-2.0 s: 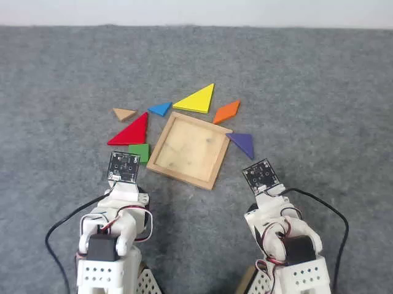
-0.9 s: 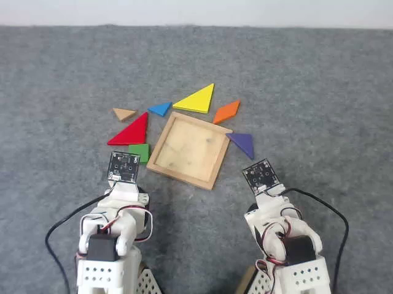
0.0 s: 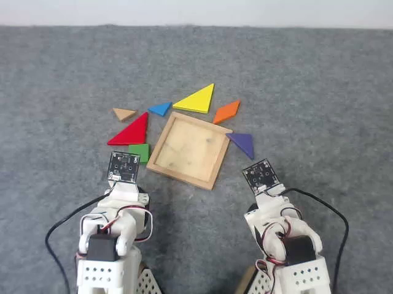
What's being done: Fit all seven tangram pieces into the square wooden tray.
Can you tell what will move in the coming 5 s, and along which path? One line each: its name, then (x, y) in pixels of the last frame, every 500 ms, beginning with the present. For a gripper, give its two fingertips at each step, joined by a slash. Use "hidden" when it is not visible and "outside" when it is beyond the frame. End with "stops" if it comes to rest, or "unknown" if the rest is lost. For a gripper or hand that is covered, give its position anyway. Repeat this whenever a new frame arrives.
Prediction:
large red triangle: (133, 132) (133, 132) (133, 132) (133, 132) (133, 132) (133, 132) (133, 132) (133, 132) (130, 134) (125, 136) (124, 137)
green square: (139, 153) (139, 153) (139, 153) (139, 153) (139, 153) (139, 153) (139, 153) (139, 153) (138, 154) (137, 159) (134, 167)
left gripper: (135, 189)/(130, 188) (135, 189)/(130, 188) (135, 189)/(130, 188) (136, 189)/(131, 188) (141, 188)/(136, 187) (144, 181)/(139, 179) (136, 163)/(131, 160) (141, 152)/(128, 144) (141, 141)/(120, 137) (130, 149)/(108, 145) (115, 171)/(96, 163)
right gripper: (253, 206)/(258, 204) (253, 206)/(258, 204) (253, 206)/(258, 204) (252, 204)/(257, 202) (244, 190)/(249, 187) (233, 171)/(239, 169) (225, 169)/(230, 166) (222, 168)/(227, 165) stops

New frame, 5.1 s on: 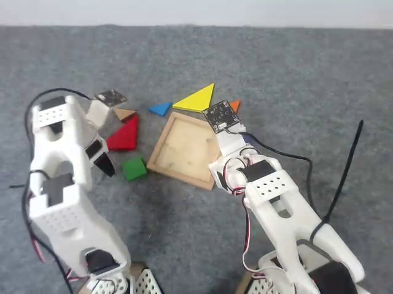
left gripper: (112, 176)/(94, 167) (114, 157)/(91, 160) (114, 145)/(96, 155) (115, 136)/(99, 148) (132, 130)/(116, 140) (137, 129)/(121, 138) (132, 128)/(116, 138) (140, 134)/(123, 140) (142, 145)/(122, 146) (128, 157)/(109, 159) (120, 145)/(102, 154)

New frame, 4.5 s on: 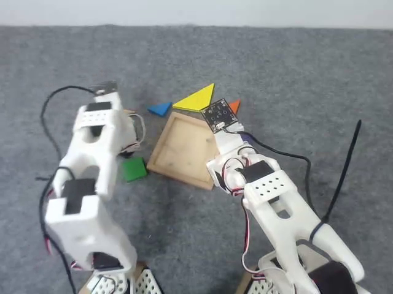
large red triangle: hidden hidden hidden (107, 136) (107, 138) (107, 140) (103, 140) (98, 139) (93, 137) stops
left gripper: (128, 157)/(109, 159) (120, 145)/(102, 154) (112, 132)/(96, 149) (109, 127)/(93, 148) (114, 130)/(94, 152) (120, 135)/(96, 155) (119, 136)/(93, 150) (109, 138)/(82, 148) (99, 141)/(71, 145) (104, 145)/(76, 144) (102, 137)/(74, 140)

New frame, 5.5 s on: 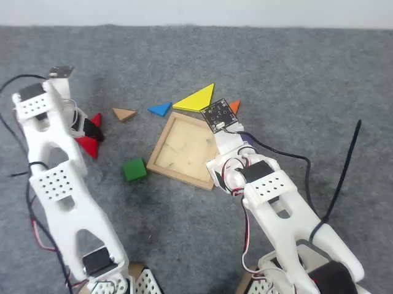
large red triangle: (90, 136) (90, 136) (87, 136) (82, 137) (88, 141) (139, 144) (180, 141) (191, 143) (199, 144) (200, 145) hidden
left gripper: (103, 140)/(75, 140) (102, 141)/(75, 140) (99, 141)/(72, 139) (95, 143)/(67, 140) (101, 144)/(72, 143) (152, 142)/(123, 148) (191, 134)/(165, 147) (192, 132)/(165, 145) (177, 122)/(145, 133) (120, 124)/(96, 134) (95, 134)/(81, 144)
right gripper: (219, 166)/(224, 163) (219, 166)/(224, 163) (219, 166)/(224, 163) (219, 166)/(224, 163) (222, 165)/(227, 162) (235, 157)/(240, 155) (243, 150)/(248, 149) (240, 151)/(245, 150) (233, 157)/(238, 155) (212, 156)/(217, 153) (191, 147)/(196, 144)

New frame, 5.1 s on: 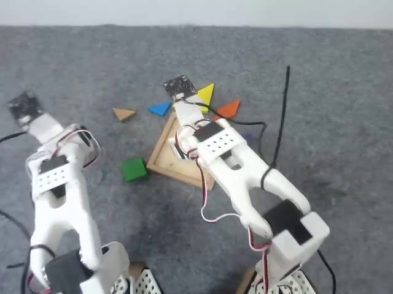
left gripper: (91, 136)/(80, 146) (95, 135)/(83, 144) (98, 135)/(86, 142) (98, 131)/(88, 137) (97, 128)/(88, 133) stops
right gripper: (187, 145)/(192, 142) (190, 146)/(195, 143) (193, 147)/(198, 144) (191, 149)/(195, 145) (190, 152)/(194, 148) (197, 156)/(200, 152) (203, 161)/(207, 157) (204, 167)/(208, 162) (201, 157)/(204, 153) (198, 153)/(201, 148) (194, 152)/(198, 147)

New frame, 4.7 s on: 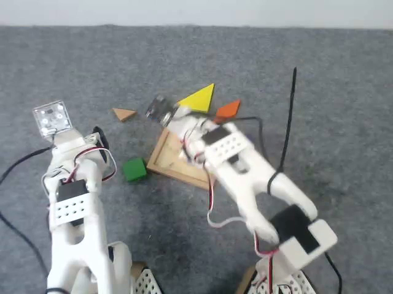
large red triangle: hidden hidden (196, 128) (196, 128) (196, 128) (192, 134) (195, 148) stops
square wooden tray: (190, 150) (188, 147) (188, 146) (188, 146) (188, 146) (186, 151) (192, 166) stops
left gripper: (99, 129)/(90, 134) (99, 129)/(90, 134) (99, 129)/(90, 134) (99, 129)/(90, 134) (99, 129)/(90, 134) (99, 129)/(90, 134) (99, 129)/(90, 134) (99, 129)/(90, 134) (137, 129)/(126, 129) (175, 129)/(161, 123) (203, 116)/(183, 107)
right gripper: (196, 155)/(200, 151) (193, 149)/(197, 145) (196, 146)/(200, 141) (197, 163)/(199, 158) (191, 177)/(193, 172) (192, 179)/(193, 174) (198, 194)/(199, 189) (212, 186)/(214, 181) (233, 169)/(237, 166) (254, 152)/(259, 150) (259, 146)/(264, 145)

